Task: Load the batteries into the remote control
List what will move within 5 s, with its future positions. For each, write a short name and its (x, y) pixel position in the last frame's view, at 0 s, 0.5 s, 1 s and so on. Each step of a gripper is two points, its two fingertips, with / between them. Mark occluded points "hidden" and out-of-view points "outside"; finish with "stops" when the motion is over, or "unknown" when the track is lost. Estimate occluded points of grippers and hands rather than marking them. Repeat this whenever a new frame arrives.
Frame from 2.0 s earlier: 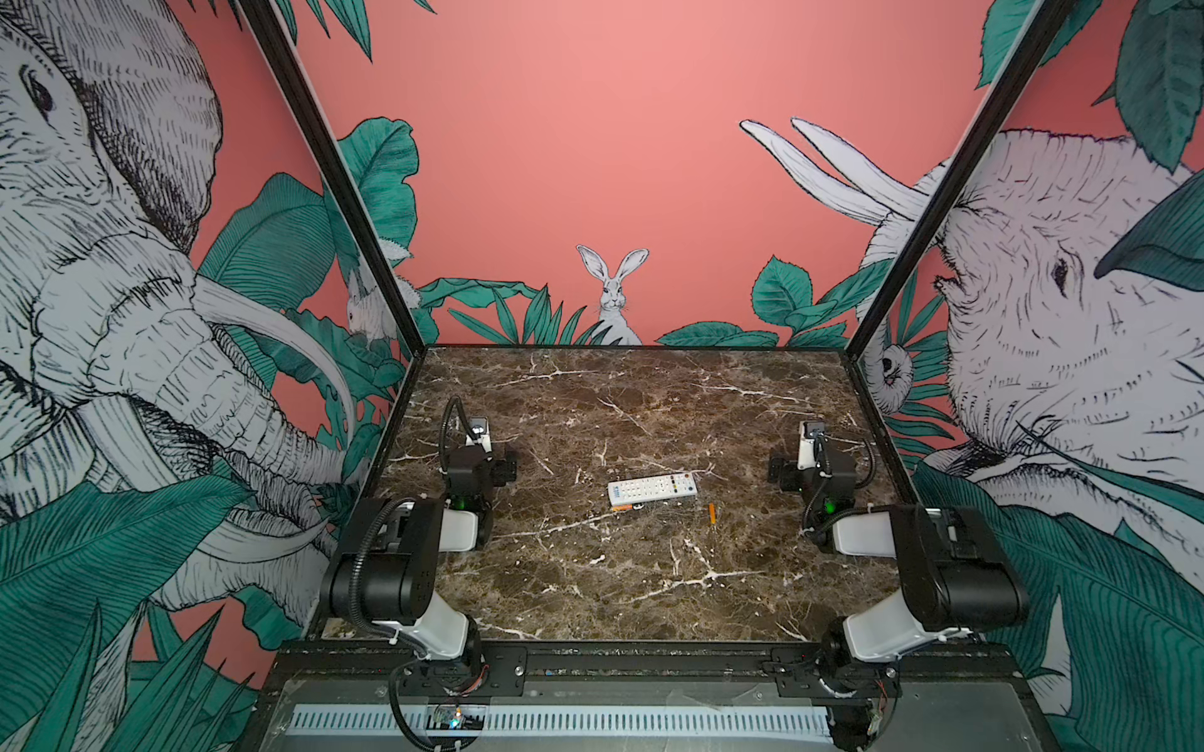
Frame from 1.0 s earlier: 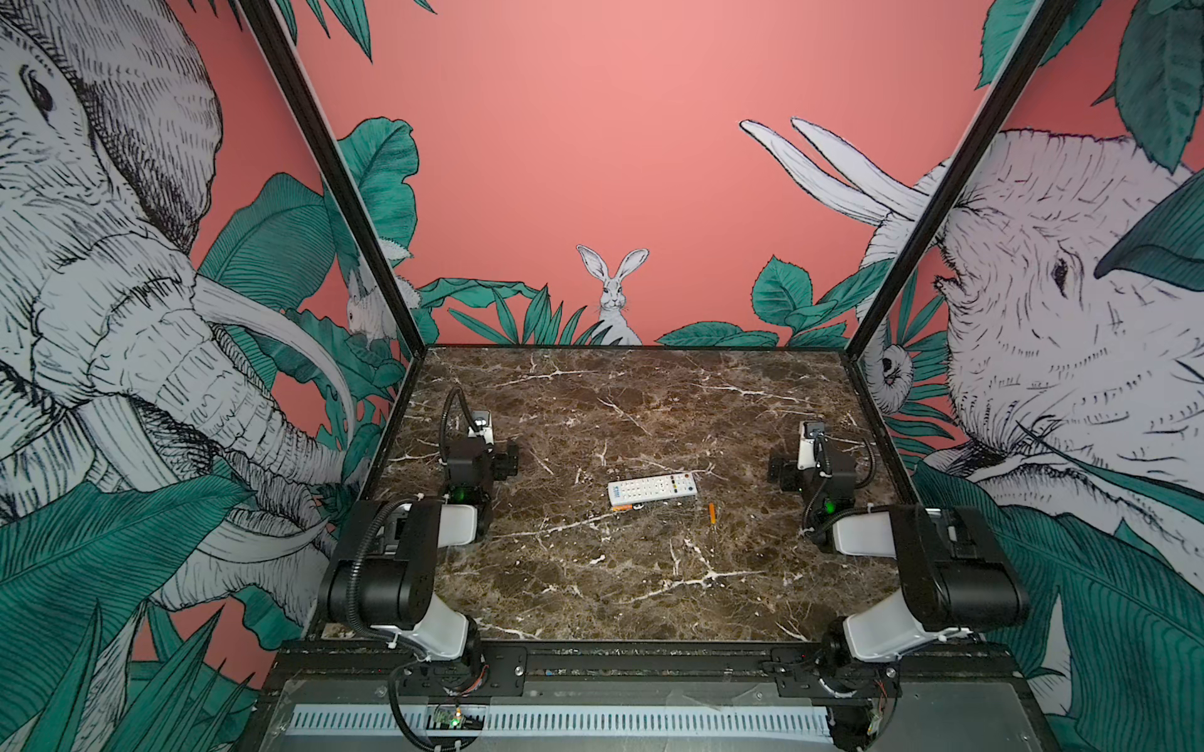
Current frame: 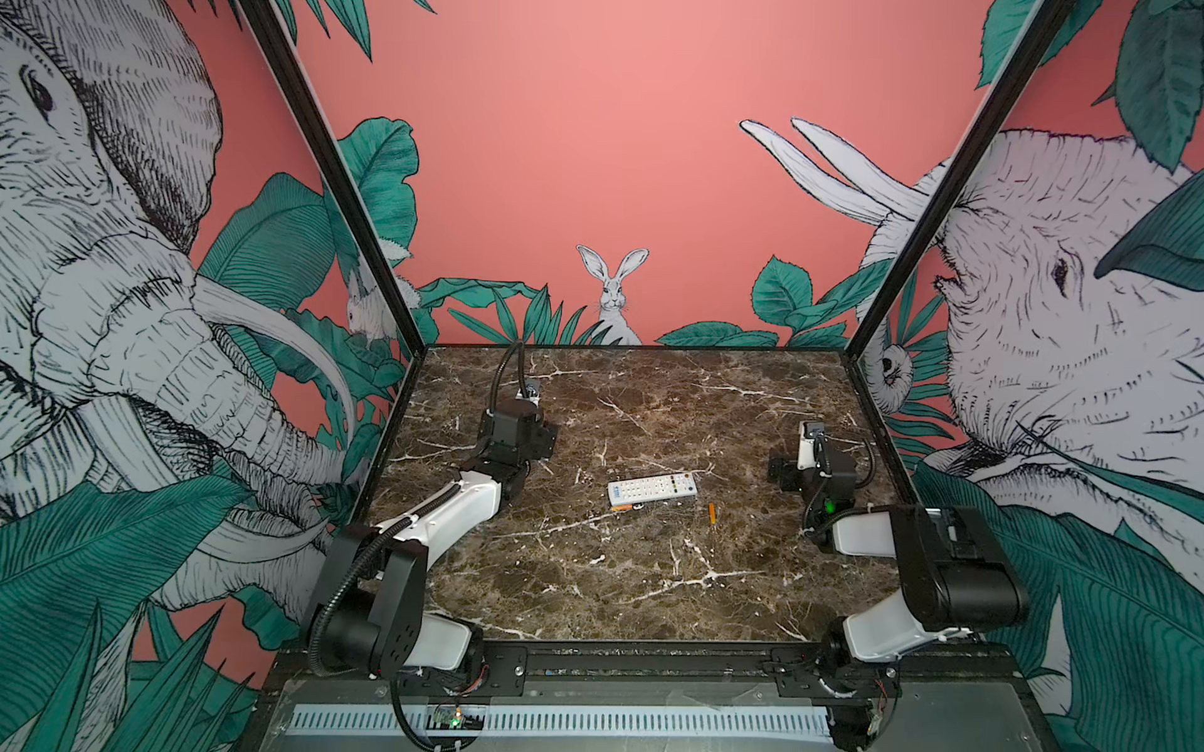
robot's left gripper: (497, 413)/(542, 423) (547, 431)/(589, 451) (622, 461)/(646, 499) (656, 467)/(668, 510) (660, 465)/(669, 501) (669, 467)/(675, 497) (668, 463)/(672, 483) (664, 433)/(672, 462) (664, 454)/(673, 490) (674, 457)/(682, 485) (681, 456)/(686, 474)
robot's right gripper: (772, 450)/(817, 450) (757, 434)/(804, 428) (747, 463)/(793, 459) (743, 475)/(787, 475) (745, 475)/(789, 476) (743, 475)/(787, 476) (735, 478)/(776, 479) (726, 476)/(764, 477) (728, 483)/(766, 482) stops

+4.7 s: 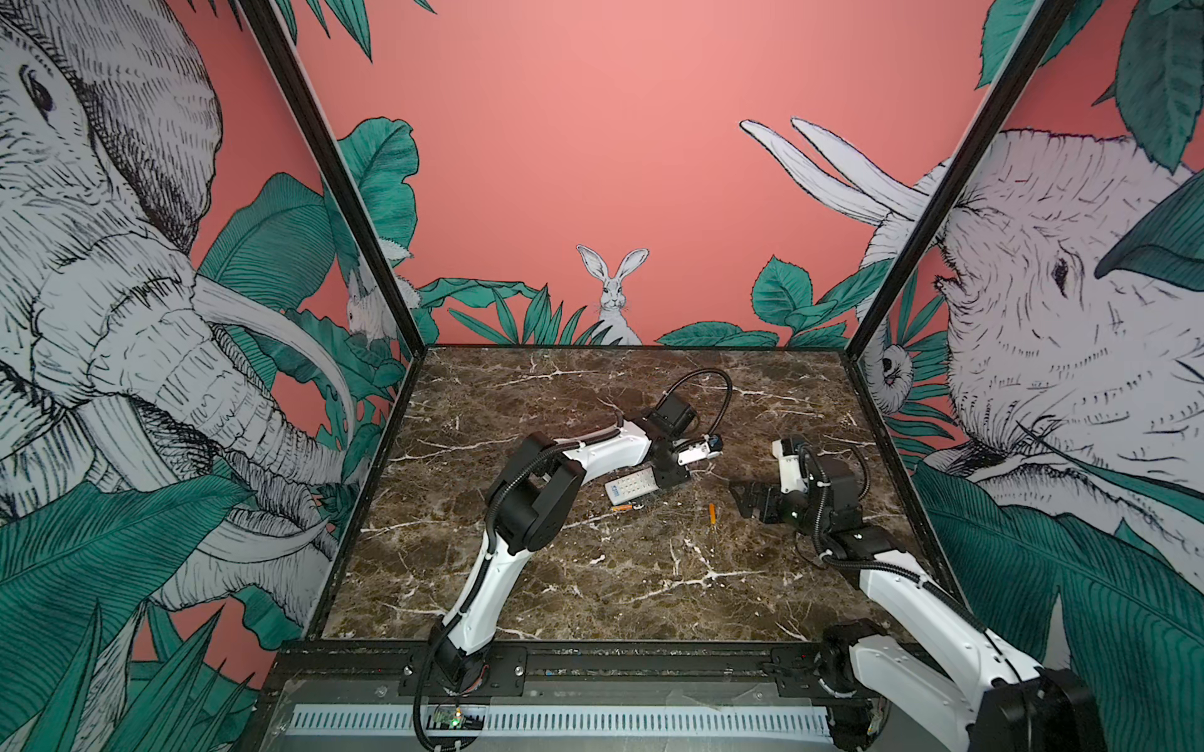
white remote control: (649, 481) (649, 472) (649, 470) (649, 470) (649, 472) (648, 468) (660, 451) (659, 439) (662, 426) (661, 422) (657, 418)
robot's left gripper: (677, 459)/(684, 482) (680, 456)/(684, 470) (676, 431)/(686, 465) (663, 443)/(674, 478) (666, 453)/(674, 476) (666, 457)/(673, 476) (679, 429)/(689, 448) (672, 415)/(681, 432) (673, 397)/(679, 413) (669, 393)/(674, 409) (666, 387)/(670, 403)
robot's right gripper: (731, 486)/(769, 485) (730, 491)/(769, 490) (728, 489)/(765, 488) (728, 488)/(766, 487) (729, 488)/(767, 486) (729, 496)/(767, 495) (706, 495)/(730, 483) (669, 476)/(675, 448) (648, 473)/(651, 440) (640, 457)/(644, 434) (639, 451)/(642, 435)

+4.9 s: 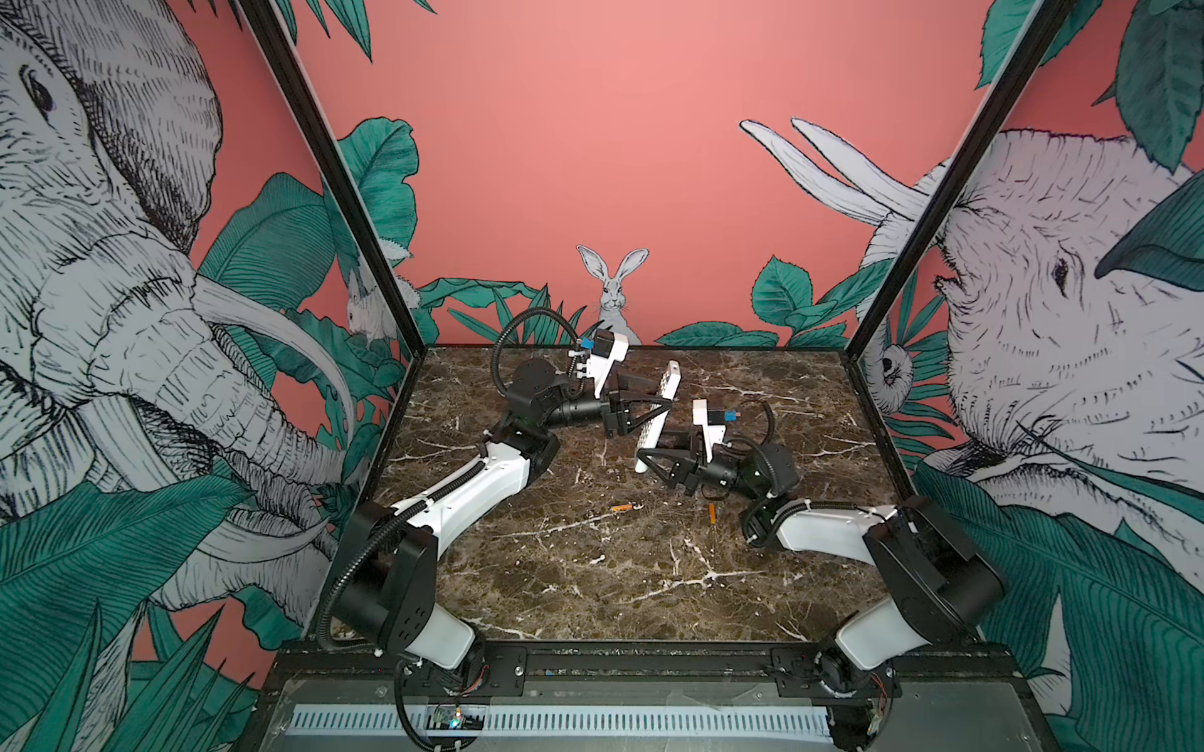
white remote control: (658, 417) (651, 419) (658, 427) (661, 440) (662, 441) (659, 439) (637, 427) stops
white battery cover: hidden (641, 457) (660, 461) (669, 470) (675, 472) (672, 469) (651, 454) stops
robot's left gripper: (666, 387)/(671, 403) (632, 374)/(649, 400) (608, 393)/(636, 414) (647, 414)/(665, 428) (657, 417)/(667, 424) (660, 410)/(664, 413) (631, 401)/(636, 404) stops
robot's right gripper: (639, 451)/(642, 435) (635, 453)/(639, 440) (648, 457)/(662, 448) (656, 477)/(672, 465) (665, 473)/(683, 459) (654, 473)/(685, 450) (659, 457)/(697, 441) (644, 471)/(676, 446) (630, 468)/(651, 448) stops

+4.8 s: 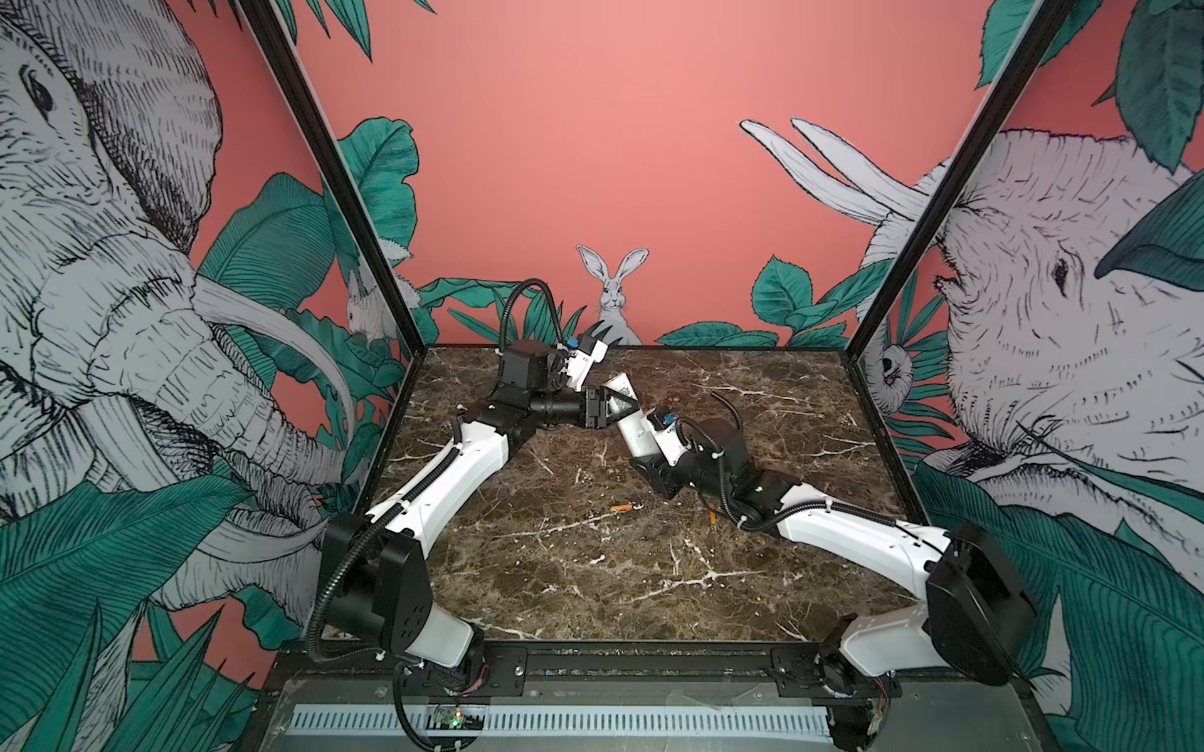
white remote control: (634, 421) (633, 420) (624, 435) (609, 449) (599, 452) (595, 453) (592, 453) (590, 453) stops
white battery cover: (647, 453) (647, 452) (639, 465) (626, 475) (616, 477) (612, 478) (609, 476) (607, 475) stops
robot's left gripper: (624, 403)/(638, 406) (634, 402)/(639, 404) (624, 417)/(629, 418) (605, 442)/(610, 442) (592, 439)/(598, 440) (589, 440)/(595, 440) stops
robot's right gripper: (630, 461)/(646, 446) (629, 460)/(645, 445) (626, 463)/(659, 442) (630, 459)/(661, 467) (615, 447)/(642, 461) (609, 457)/(630, 469) (604, 458)/(621, 469) (600, 458)/(618, 469) stops

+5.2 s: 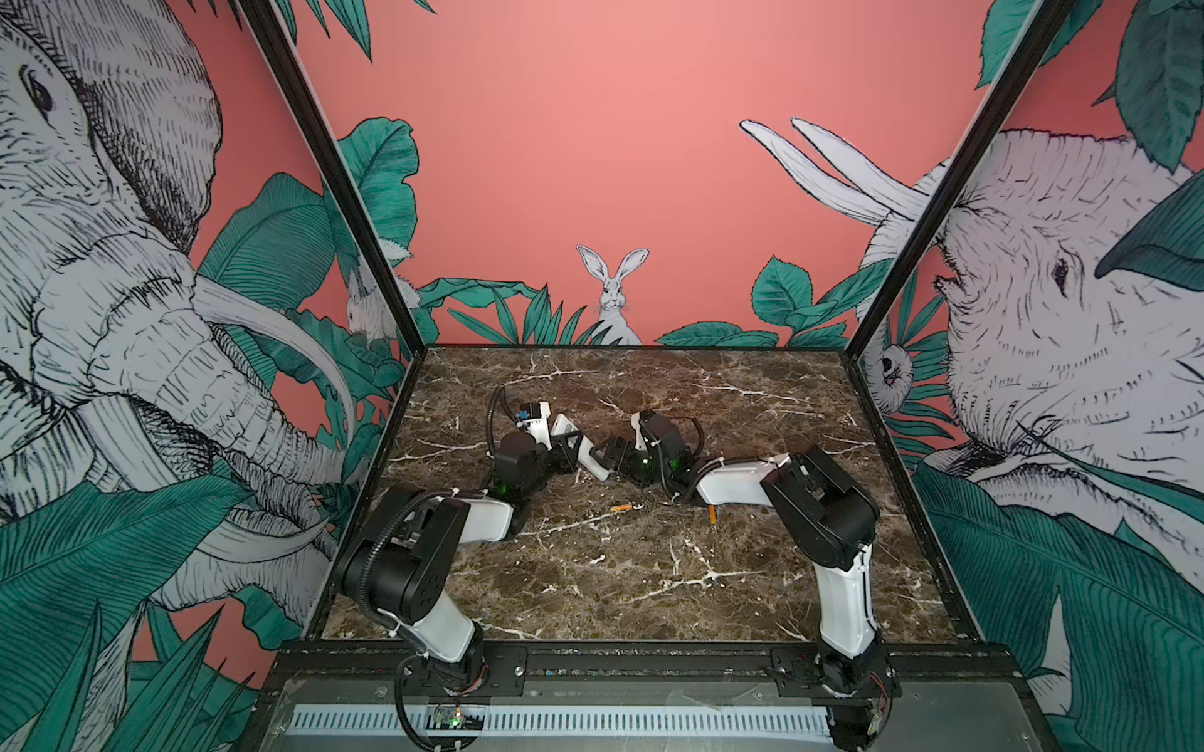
white remote control: (581, 447) (585, 446) (591, 447) (599, 449) stops
robot's left gripper: (577, 435)/(584, 435) (582, 434)/(589, 435) (592, 435)/(600, 437) (600, 437)/(608, 440) stops
robot's right gripper: (590, 453)/(614, 467) (592, 453)/(623, 461) (600, 454)/(635, 457) (608, 456)/(644, 455) (613, 460)/(649, 459) (620, 465)/(654, 464) (618, 461)/(651, 462) (615, 456)/(648, 456) (618, 464)/(645, 467) (621, 471)/(637, 475) (626, 473)/(635, 475)

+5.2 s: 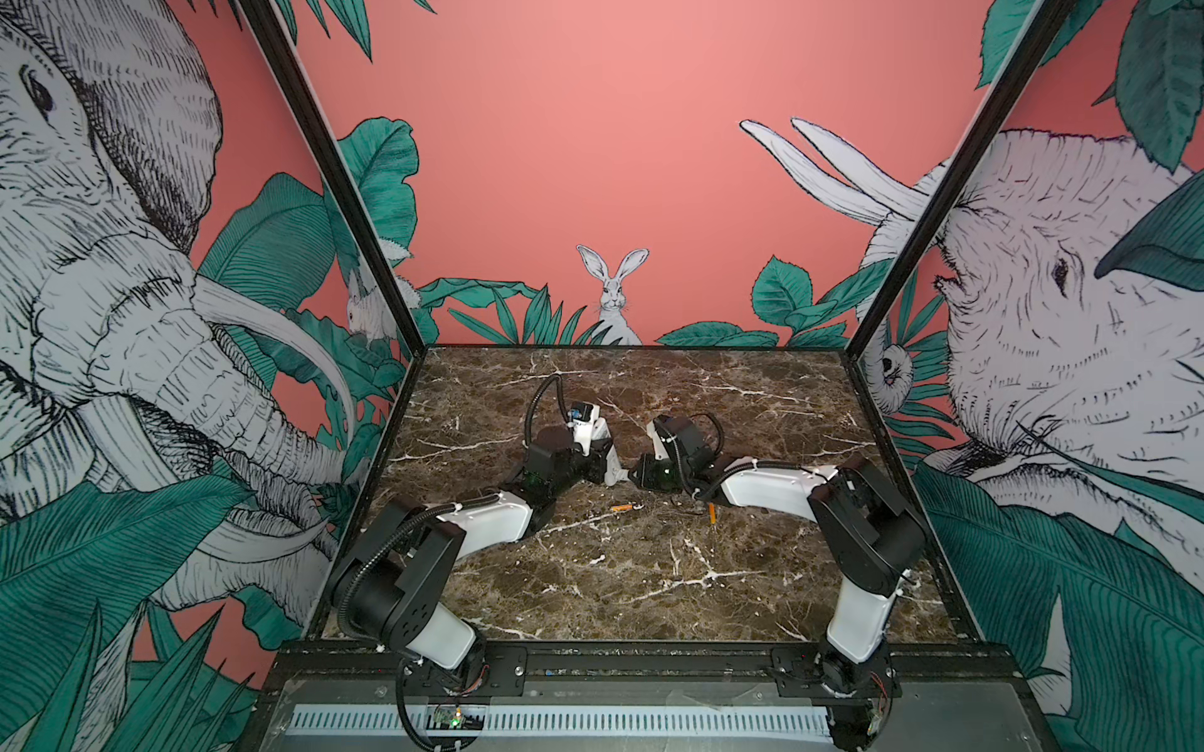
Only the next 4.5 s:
white remote control: (606, 453) (606, 453) (606, 453) (606, 453) (606, 456) (602, 449) (589, 437) (559, 439) stops
white battery cover: (619, 474) (637, 484) (666, 491) (688, 490) (690, 489) hidden hidden hidden (689, 493) (689, 493)
robot's left gripper: (606, 439)/(613, 442) (606, 439)/(613, 441) (606, 439)/(613, 442) (606, 439)/(613, 442) (605, 443)/(612, 446) (610, 440)/(617, 443) (587, 417)/(595, 420) (553, 425)/(562, 428) stops
robot's right gripper: (628, 474)/(635, 475) (634, 473)/(638, 474) (670, 478)/(675, 479) (693, 472)/(703, 475) (702, 469)/(722, 473) (702, 506)/(724, 505) (660, 506)/(680, 493) (625, 514)/(633, 490) (626, 524)/(629, 502) (627, 518)/(628, 504)

